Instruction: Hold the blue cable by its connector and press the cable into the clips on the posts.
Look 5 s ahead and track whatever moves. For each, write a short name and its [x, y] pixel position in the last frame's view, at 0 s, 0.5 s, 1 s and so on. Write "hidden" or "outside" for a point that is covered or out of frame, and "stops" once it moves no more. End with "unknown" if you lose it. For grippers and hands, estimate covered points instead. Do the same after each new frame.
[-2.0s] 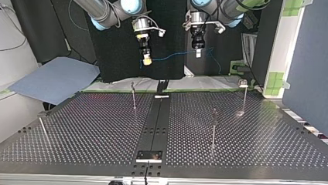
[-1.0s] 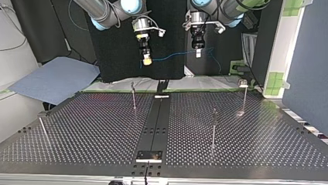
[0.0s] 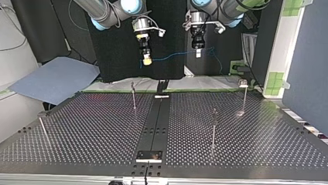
robot's right gripper: [148, 61] [148, 61] [148, 61] [148, 61] [148, 61] [148, 61] [148, 61] [147, 58] [145, 51] [149, 56] [153, 62]

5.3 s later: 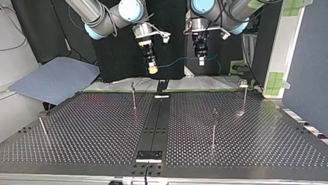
blue cable with connector: [194, 58] [196, 66] [198, 74] [203, 79] [205, 85] [208, 90] [210, 95] [210, 99] [210, 101] [211, 105] [211, 108]
robot's left gripper: [202, 65] [208, 73] [218, 80] [224, 86] [227, 86] [234, 97] [230, 99] [233, 104] [230, 105] [229, 112] [229, 114]
robot's right gripper: [154, 68] [153, 76] [155, 80] [160, 81] [166, 88] [168, 101] [169, 103] [170, 108] [168, 109] [171, 112] [171, 115]

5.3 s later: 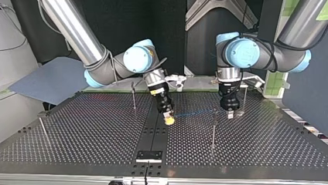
blue cable with connector: [211, 110] [211, 110] [211, 117] [211, 117] [211, 118] [211, 117] [210, 115] stops
robot's left gripper: [231, 117] [231, 122] [232, 130] [236, 131] [237, 129] [234, 123] [236, 116] [230, 106] [221, 103] stops
robot's right gripper: [171, 117] [170, 120] [167, 122] [164, 126] [163, 126] [162, 126] [160, 126] stops

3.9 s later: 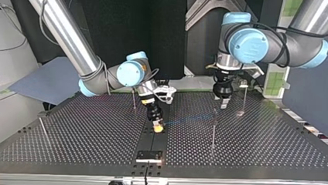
blue cable with connector: [209, 115] [209, 116] [208, 116] [208, 116] [207, 116] [206, 117] [206, 117] [206, 117] [206, 117] [205, 116] [202, 112]
robot's left gripper: [221, 103] [219, 104] [218, 104] [214, 107] [207, 114] [204, 115] [202, 122] [203, 127] [202, 126] [202, 124] [191, 116]
robot's right gripper: [160, 125] [159, 125] [159, 125] [157, 125] [155, 125] [154, 124] [154, 125] [153, 125] [152, 125] [152, 125] [145, 119]

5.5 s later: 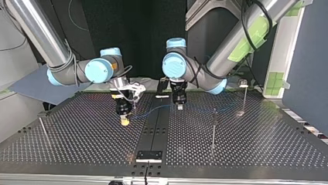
blue cable with connector: [197, 109] [196, 107] [196, 105] [194, 103] [193, 99] [193, 96] [192, 96] [192, 97] [191, 99] stops
robot's left gripper: [181, 109] [167, 103] [164, 94] [157, 87] [149, 82] [149, 79] [151, 77] [146, 80] [146, 79] [143, 82] [142, 85]
robot's right gripper: [127, 119] [128, 108] [128, 96] [123, 84] [116, 75] [116, 74] [115, 76] [114, 78] [113, 82] [111, 84] [110, 85]

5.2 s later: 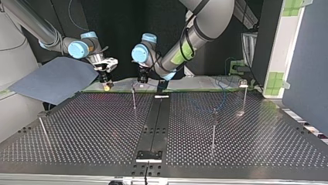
blue cable with connector: [190, 102] [190, 101] [190, 103] [190, 107] [189, 108] [189, 110] [189, 110] [189, 109] [189, 108] stops
robot's left gripper: [142, 87] [140, 90] [141, 91] [140, 95] [143, 98] [144, 98] [144, 100] [149, 99] [149, 94] [138, 89] [139, 82]
robot's right gripper: [109, 86] [108, 87] [108, 88] [110, 87] [108, 92] stops

